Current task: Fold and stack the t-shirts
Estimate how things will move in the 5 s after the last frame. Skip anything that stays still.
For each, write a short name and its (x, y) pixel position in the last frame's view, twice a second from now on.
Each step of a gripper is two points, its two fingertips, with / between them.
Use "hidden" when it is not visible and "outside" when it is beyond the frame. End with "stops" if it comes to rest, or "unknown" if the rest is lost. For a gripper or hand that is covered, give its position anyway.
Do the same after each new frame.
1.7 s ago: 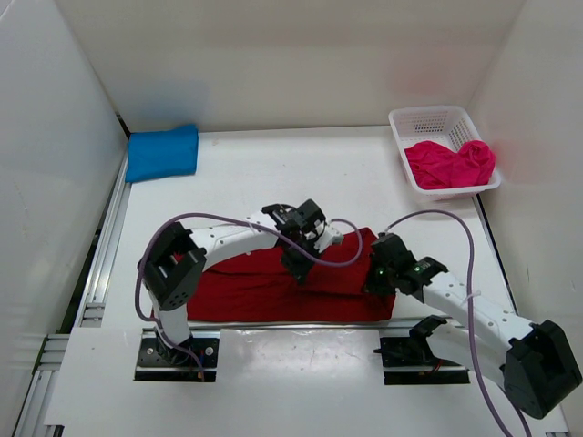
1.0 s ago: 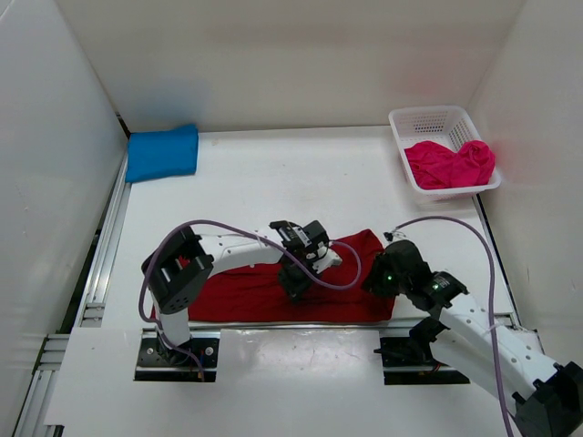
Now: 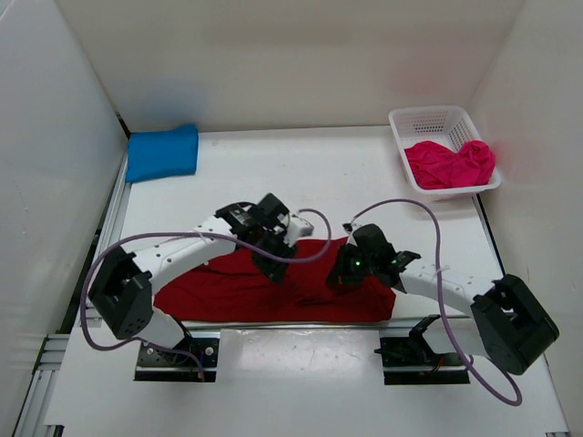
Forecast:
dark red t-shirt: (276, 280) (276, 280) (276, 280) (276, 280) (275, 272) (274, 245) (273, 237) (273, 237) (274, 224) (275, 217) (275, 217)
robot's left gripper: (274, 276)/(281, 283) (221, 246)/(231, 248) (199, 246)/(210, 246) (157, 242)/(180, 239) (152, 246)/(174, 241) (137, 251)/(159, 243) (172, 251)/(193, 247) (170, 265)/(192, 262) (170, 258)/(193, 252) (186, 270)/(207, 267) (187, 283)/(207, 282)
robot's right gripper: (326, 279)/(326, 279) (324, 296)/(324, 296) (330, 309)/(330, 309) (359, 250)/(381, 256) (357, 237)/(369, 241) (333, 169)/(334, 170) (328, 149)/(348, 155) (361, 196)/(375, 205) (338, 154)/(339, 155) (330, 184)/(347, 193) (277, 288)/(292, 288)

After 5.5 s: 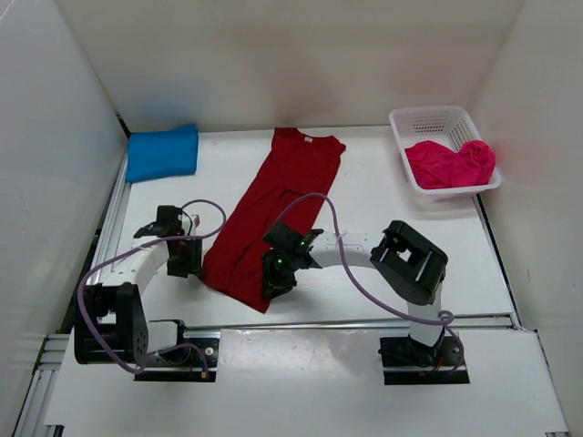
dark red t-shirt: (275, 217) (286, 220) (289, 221) stops
robot's left gripper: (186, 275)/(202, 275) (198, 282)/(217, 285) (223, 289)/(236, 297) (228, 293)/(238, 298) (228, 287)/(239, 293) (239, 289)/(241, 290) (222, 297)/(232, 303) (222, 292)/(235, 297) (226, 299)/(239, 304) (228, 299)/(239, 304) (238, 301)/(239, 301)
robot's right gripper: (262, 297)/(269, 297) (301, 301)/(301, 301) (307, 303)/(307, 303) (309, 303)/(309, 303) (311, 303)/(311, 303) (312, 303)/(312, 303) (313, 303)/(313, 303) (317, 310)/(328, 309) (306, 312)/(319, 311) (302, 314)/(310, 315) (311, 315)/(311, 315)

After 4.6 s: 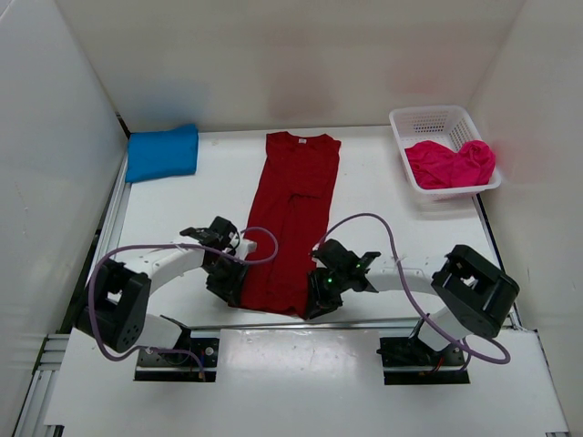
dark red t-shirt: (291, 224) (291, 224) (294, 199) (294, 192) (294, 192) (294, 192) (294, 194) (295, 221) (299, 241) (303, 249) (303, 247)
robot's left gripper: (228, 299)/(239, 304) (238, 299)/(240, 299) (253, 220)/(254, 220) (255, 195)/(256, 195) (250, 190)/(266, 194) (218, 195)/(241, 198) (238, 227)/(254, 230) (247, 251)/(248, 251) (231, 286)/(245, 293) (294, 270)/(302, 281) (302, 262)/(310, 271)
robot's right gripper: (305, 315)/(309, 316) (313, 313)/(313, 313) (321, 235)/(321, 235) (330, 199)/(330, 199) (328, 198)/(337, 200) (328, 229)/(341, 233) (315, 243)/(323, 246) (326, 263)/(326, 263) (343, 309)/(353, 311) (363, 291)/(363, 291) (374, 290)/(374, 290)

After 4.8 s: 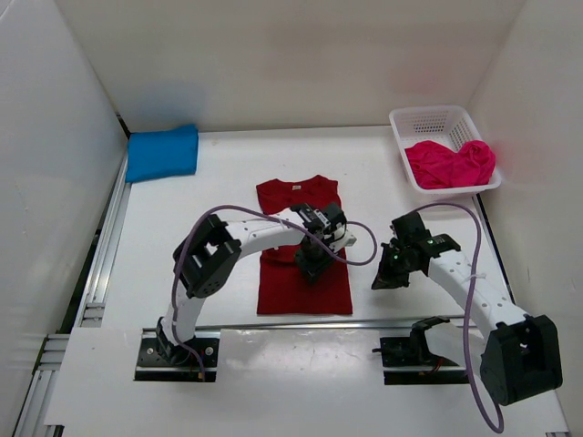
dark red t-shirt: (303, 249) (303, 245) (302, 243) (302, 243) (302, 243) (302, 243) (300, 234) (297, 215) (295, 208) stops
robot's left gripper: (305, 273)/(312, 282) (299, 237)/(314, 253) (266, 232)/(285, 248) (240, 291)/(257, 306) (256, 291)/(271, 302) (264, 298)/(266, 300) (255, 293)/(256, 294) (254, 213)/(256, 214) (255, 197)/(257, 197) (243, 184)/(262, 187) (264, 180)/(272, 183)
robot's right gripper: (372, 286)/(372, 286) (374, 291)/(374, 291) (361, 293)/(375, 297) (344, 297)/(358, 300) (342, 300)/(355, 303) (344, 304)/(347, 305) (342, 282)/(342, 282) (339, 215)/(339, 215) (335, 187)/(335, 187) (337, 185)/(341, 187) (334, 189)/(334, 189)

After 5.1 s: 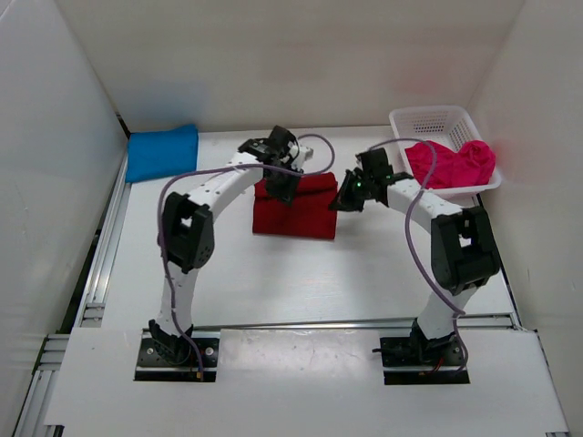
dark red t-shirt: (294, 207) (293, 201) (293, 200) (293, 200) (293, 200) (294, 201) (300, 201) (303, 199) stops
robot's left gripper: (283, 202)/(290, 205) (282, 181)/(292, 185) (269, 160)/(291, 167) (222, 119)/(249, 123) (246, 165)/(268, 168) (260, 166)/(264, 166) (271, 161)/(272, 161) (277, 151)/(279, 152) (260, 156)/(279, 160) (252, 164)/(275, 168) (262, 187)/(283, 190)
robot's right gripper: (329, 207)/(329, 207) (323, 227)/(323, 227) (325, 227)/(326, 227) (328, 153)/(341, 159) (324, 169)/(332, 174) (330, 176)/(330, 176) (342, 171)/(342, 171) (349, 178)/(349, 178) (353, 167)/(361, 172) (357, 190)/(358, 190) (342, 190)/(342, 190)

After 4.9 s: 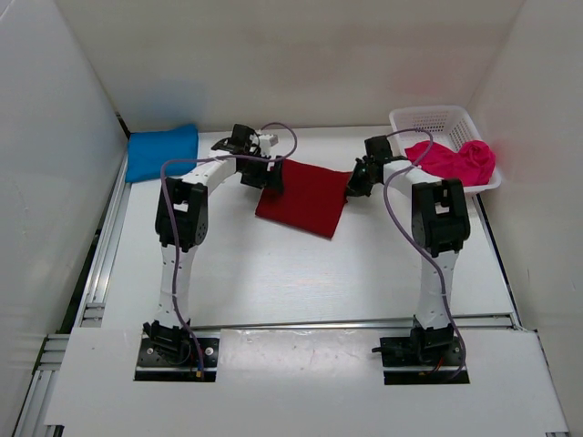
dark red t-shirt: (304, 198) (304, 199) (279, 191) (239, 168) (206, 147) (184, 145) (171, 143) (170, 149) stops
robot's left gripper: (261, 187)/(282, 190) (279, 194)/(288, 194) (256, 187)/(260, 187) (206, 149)/(210, 149) (183, 138)/(187, 138) (166, 135)/(170, 135) (148, 131)/(152, 130) (119, 145)/(142, 138) (126, 139)/(156, 133) (163, 161)/(192, 159) (163, 183)/(193, 181)
robot's right gripper: (343, 193)/(343, 193) (341, 189)/(341, 189) (343, 193)/(343, 193) (350, 184)/(350, 184) (353, 189)/(353, 189) (353, 189)/(353, 189) (354, 191)/(354, 191) (350, 189)/(350, 189) (369, 128)/(389, 135) (435, 156)/(450, 169) (440, 152)/(440, 152)

